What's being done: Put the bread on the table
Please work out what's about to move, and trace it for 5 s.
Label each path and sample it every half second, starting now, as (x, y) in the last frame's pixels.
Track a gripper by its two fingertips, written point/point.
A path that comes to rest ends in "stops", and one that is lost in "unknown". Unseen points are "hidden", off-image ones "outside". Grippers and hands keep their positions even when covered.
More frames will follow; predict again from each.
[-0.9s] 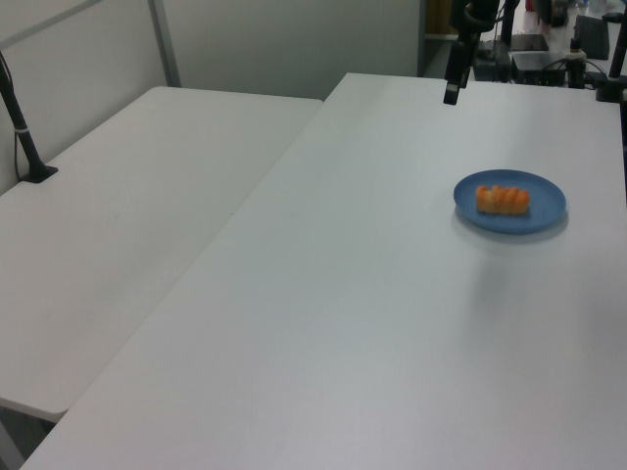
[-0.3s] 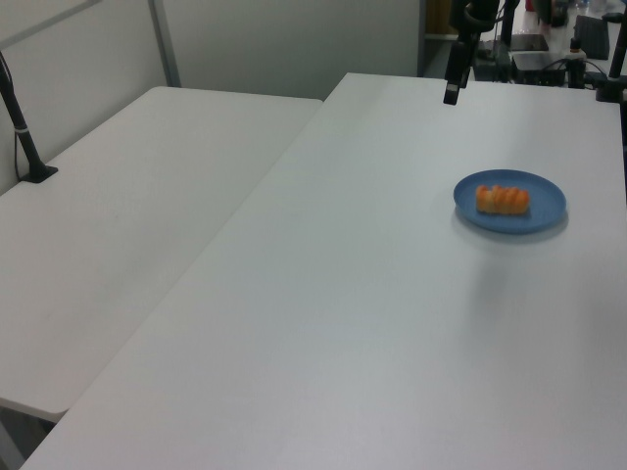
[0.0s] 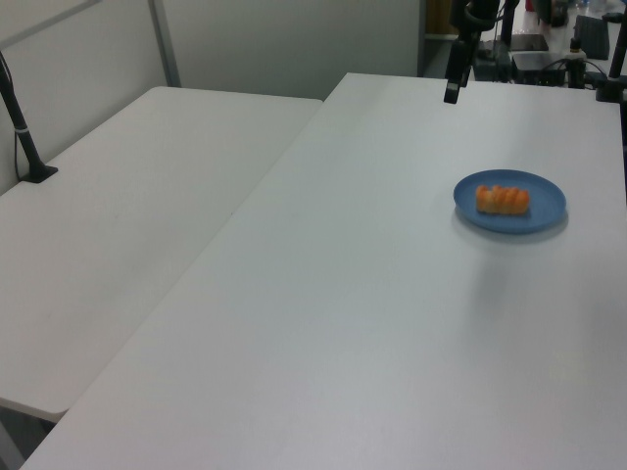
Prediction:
golden bread roll: (503, 201) (503, 201) (503, 201) (503, 201) (503, 201) (503, 201) (503, 200) (501, 196) (504, 168) (507, 126) (515, 146)
gripper: (460, 89)/(450, 104) (462, 90)/(454, 107) (472, 87)/(469, 105) (497, 114)/(494, 133) (512, 146)/(513, 165) (512, 172)/(514, 193) (507, 185)/(508, 206) (507, 196)/(508, 206) (509, 170)/(509, 179) (513, 126)/(515, 135) (519, 148)/(523, 157)

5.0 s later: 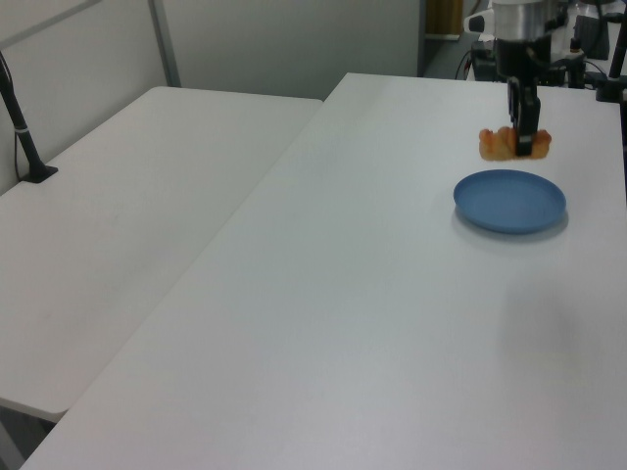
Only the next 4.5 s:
golden bread roll: (514, 144) (534, 217) (512, 295) (498, 353) (491, 380) (489, 385) stops
gripper: (519, 146)/(523, 155) (540, 214)/(545, 228) (516, 305)/(518, 321) (503, 355)/(506, 372) (496, 383)/(499, 402) (492, 370)/(497, 406) (485, 310)/(485, 349) (479, 182)/(464, 210) (480, 120)/(460, 140) (480, 94)/(469, 112)

